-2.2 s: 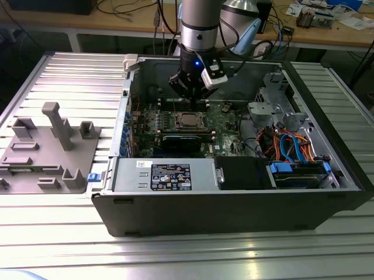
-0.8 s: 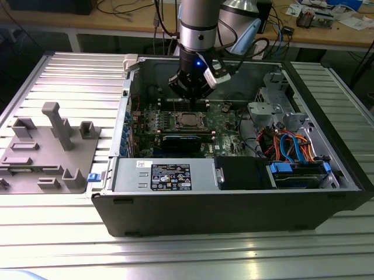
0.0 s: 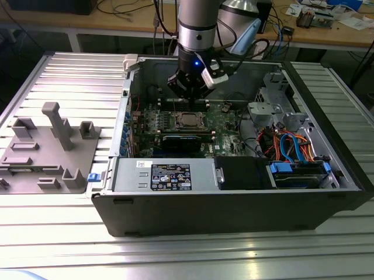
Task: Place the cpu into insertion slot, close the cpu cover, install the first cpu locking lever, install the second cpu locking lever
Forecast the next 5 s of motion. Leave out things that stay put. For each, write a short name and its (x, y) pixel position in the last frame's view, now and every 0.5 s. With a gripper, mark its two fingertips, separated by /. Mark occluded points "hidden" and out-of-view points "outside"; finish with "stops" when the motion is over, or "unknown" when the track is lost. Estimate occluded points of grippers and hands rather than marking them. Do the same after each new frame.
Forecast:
gripper: (191, 111)/(191, 111) (187, 111)/(187, 111) (180, 110)/(180, 110) (174, 110)/(174, 110) (172, 109)/(172, 109) (172, 108)/(171, 108) (170, 106)/(170, 106) (170, 104)/(169, 104) (169, 102)/(169, 102) (170, 101)/(169, 101) (172, 100)/(172, 100)

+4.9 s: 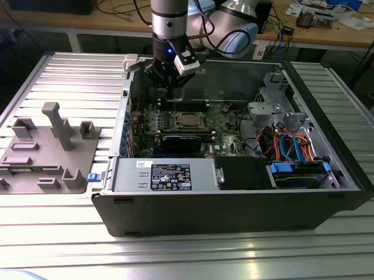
metal CPU locking lever: (175, 106) (178, 105) (182, 106) (187, 107) stops
gripper: (171, 100)/(171, 100) (176, 100)/(175, 100) (178, 100)/(178, 100) (178, 100)/(178, 100) (179, 99)/(178, 99) (180, 101)/(180, 101) (182, 102)/(182, 102) (183, 102)/(183, 102) (185, 103)/(184, 103) (186, 104)/(186, 104) (188, 105)/(187, 105)

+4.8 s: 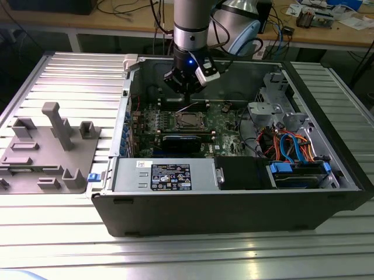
gripper: (187, 104)/(187, 104) (188, 105)/(188, 105) (189, 106)/(189, 106) (190, 106)/(189, 106) (190, 106)/(190, 106) (191, 107)/(191, 107) (193, 108)/(193, 108) (194, 109)/(194, 109) stops

